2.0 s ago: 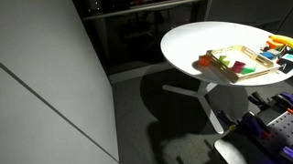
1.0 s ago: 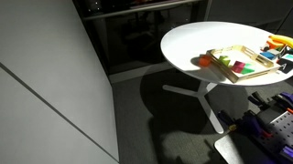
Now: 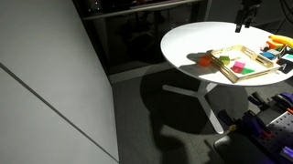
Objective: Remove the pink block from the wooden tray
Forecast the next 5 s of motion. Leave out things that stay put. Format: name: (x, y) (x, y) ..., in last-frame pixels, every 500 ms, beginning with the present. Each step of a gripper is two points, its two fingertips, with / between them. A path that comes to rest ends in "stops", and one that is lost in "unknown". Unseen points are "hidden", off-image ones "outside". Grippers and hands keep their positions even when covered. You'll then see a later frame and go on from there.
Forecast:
pink block: (238, 67) (238, 67) (238, 67) (238, 67) (238, 67) (238, 67) (238, 67) (238, 67) (238, 67) (238, 63) (237, 59)
gripper: (247, 28)/(238, 33) (236, 37)/(227, 42) (234, 40)/(225, 44) (235, 42)/(226, 46) (238, 49)/(229, 54) (240, 56)/(231, 61) (243, 59)/(234, 64) (243, 60)/(235, 66) (241, 63)/(234, 69) (239, 64)/(235, 68) (242, 60)/(237, 64)

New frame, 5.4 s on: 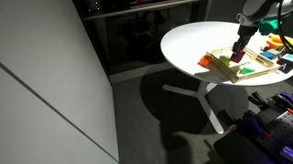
pink block: (237, 56) (226, 50) (216, 51) (211, 52) (208, 54) stops
gripper: (239, 54)/(235, 57) (228, 47)/(224, 50) (219, 47)/(214, 50) (213, 49)/(209, 51) (210, 51)/(206, 53) (213, 47)/(206, 52) (216, 44)/(209, 48) (230, 47)/(222, 51) (248, 47)/(236, 50) (257, 42)/(242, 47) (257, 40)/(242, 44)

